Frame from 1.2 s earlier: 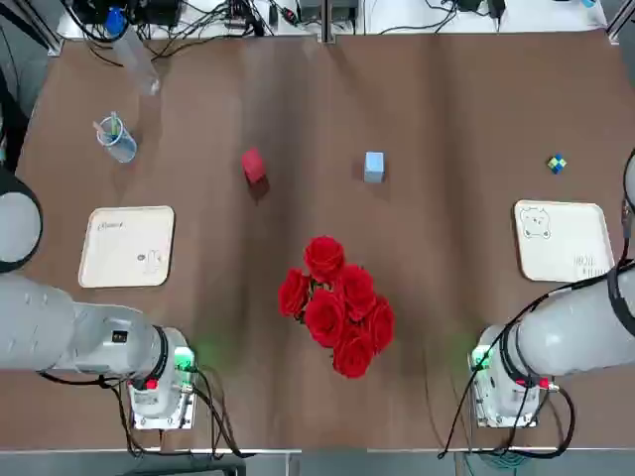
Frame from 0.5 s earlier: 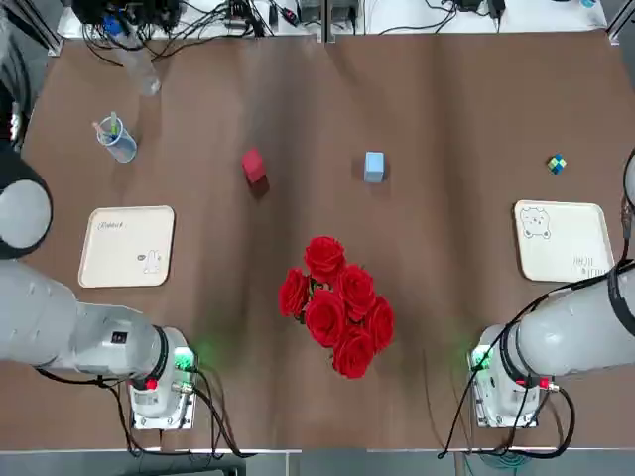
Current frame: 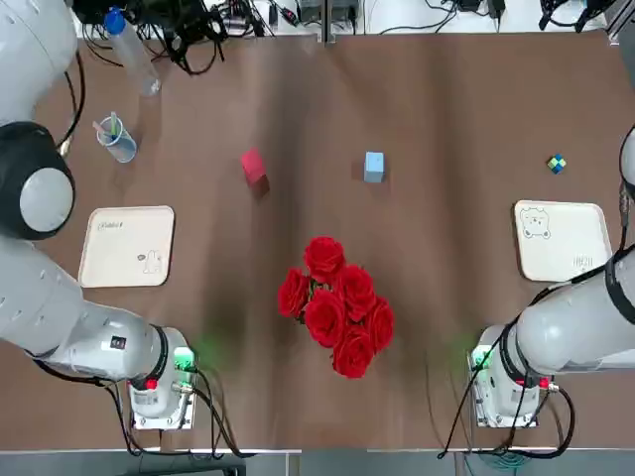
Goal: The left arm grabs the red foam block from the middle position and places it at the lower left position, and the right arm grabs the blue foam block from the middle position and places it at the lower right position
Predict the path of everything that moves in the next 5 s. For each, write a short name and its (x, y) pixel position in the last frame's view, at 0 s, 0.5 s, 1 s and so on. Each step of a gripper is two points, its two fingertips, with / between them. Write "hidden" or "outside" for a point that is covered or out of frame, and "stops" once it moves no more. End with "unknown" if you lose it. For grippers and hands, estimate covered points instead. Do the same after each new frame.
red foam block: (253, 165) (253, 165) (253, 165) (253, 165) (253, 166) (247, 156) (212, 143) (144, 158) (105, 193) (94, 219) (104, 227)
blue foam block: (374, 167) (374, 167) (374, 167) (374, 167) (374, 167) (374, 167) (374, 167) (383, 164) (432, 109) (497, 64) (549, 77)
left gripper: (189, 72)/(222, 59) (206, 112)/(236, 97) (222, 146)/(249, 130) (233, 159)/(258, 143) (242, 171)/(263, 156) (236, 165)/(256, 152) (200, 149)/(222, 137) (129, 161)/(154, 149) (93, 199)/(112, 182) (85, 230)/(98, 207) (90, 235)/(104, 209)
right gripper: (542, 29)/(578, 31) (487, 63)/(520, 64) (435, 97)/(464, 98) (391, 125)/(420, 129) (363, 149)/(390, 154) (361, 158)/(388, 162) (363, 163)/(386, 165) (373, 162)/(394, 162) (423, 99)/(445, 101) (488, 53)/(512, 54) (540, 71)/(565, 69)

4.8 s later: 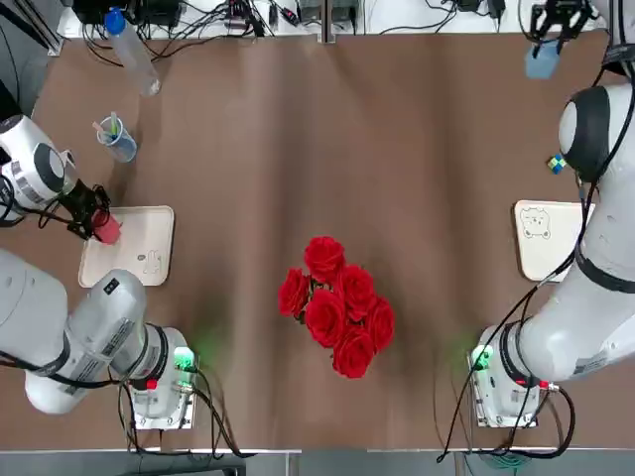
blue foam block: (543, 59) (558, 104) (558, 163) (558, 191) (556, 211) (556, 220) stops
left gripper: (96, 238)/(107, 213) (79, 231)/(100, 203) (95, 131)/(123, 109) outside outside outside outside outside outside outside outside
right gripper: (534, 52)/(559, 51) (550, 99)/(573, 97) (550, 162)/(573, 158) (549, 192)/(571, 185) (549, 213)/(569, 204) (549, 195)/(573, 185) (551, 151)/(580, 140) (549, 99)/(584, 88) (537, 36)/(574, 28) outside outside

